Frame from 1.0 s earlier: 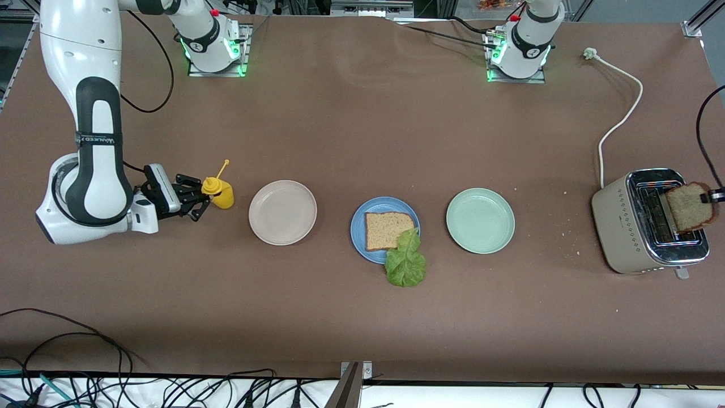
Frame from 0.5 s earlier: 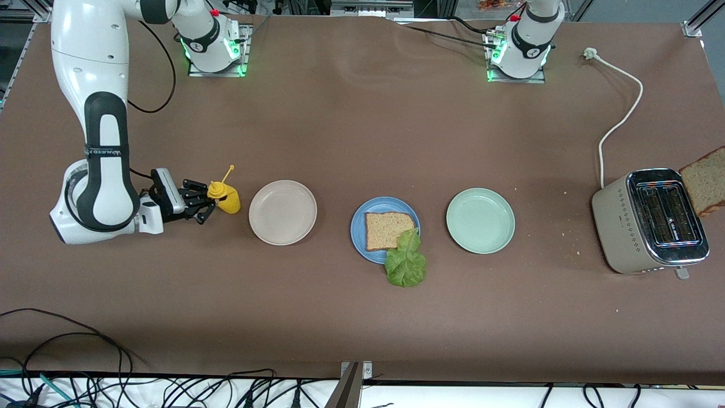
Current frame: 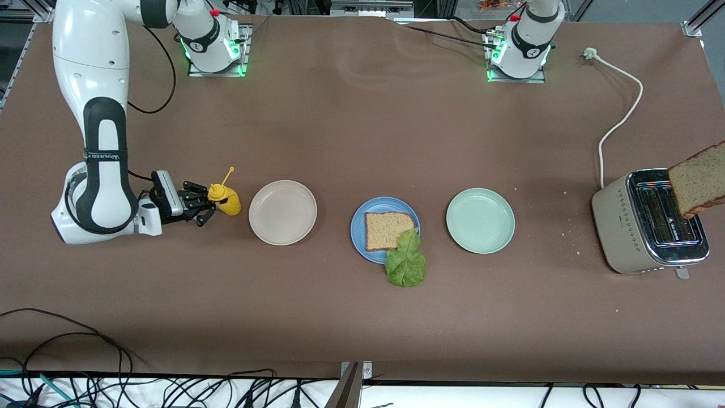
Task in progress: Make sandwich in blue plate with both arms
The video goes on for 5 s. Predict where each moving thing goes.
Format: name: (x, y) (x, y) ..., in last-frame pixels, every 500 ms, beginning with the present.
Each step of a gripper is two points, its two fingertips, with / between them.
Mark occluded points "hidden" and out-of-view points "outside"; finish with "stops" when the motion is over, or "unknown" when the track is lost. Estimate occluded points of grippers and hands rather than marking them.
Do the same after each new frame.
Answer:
slice of bread: (700, 180) (656, 195) (560, 213) (473, 213) (402, 213) (379, 212) (379, 220) (392, 228) stops
robot's left gripper: outside (679, 184)/(682, 185) (580, 203)/(583, 203) (490, 204)/(493, 204) (413, 204)/(415, 204) (386, 202)/(388, 201) (388, 216)/(390, 216) (404, 231)/(414, 228) (404, 237)/(430, 229) (443, 247)/(467, 235) (536, 231)/(564, 224)
robot's right gripper: (226, 199)/(224, 196) (226, 208)/(218, 190) (213, 216)/(204, 189) (172, 214)/(168, 183) (159, 222)/(160, 189) (151, 228)/(159, 199) (125, 215)/(145, 189) (105, 187)/(137, 172) (85, 142)/(127, 138) (50, 127)/(94, 126) (13, 118)/(61, 120)

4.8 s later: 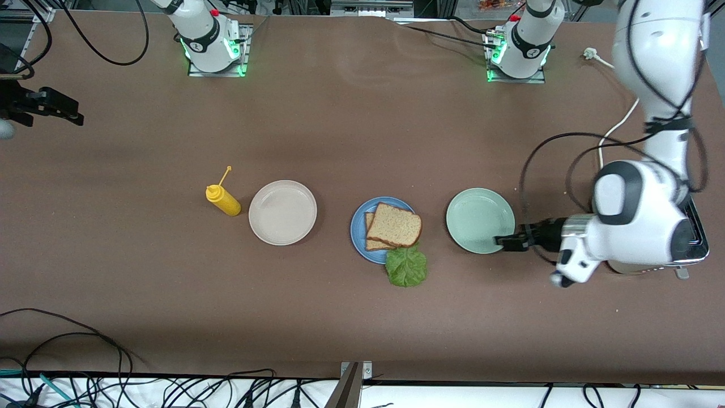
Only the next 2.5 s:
robot's left gripper: (495, 239)/(519, 228) (564, 207)/(600, 203) (600, 162)/(646, 161) (627, 126)/(677, 123) stops
robot's right gripper: (34, 122)/(80, 121) (5, 116)/(53, 118) stops

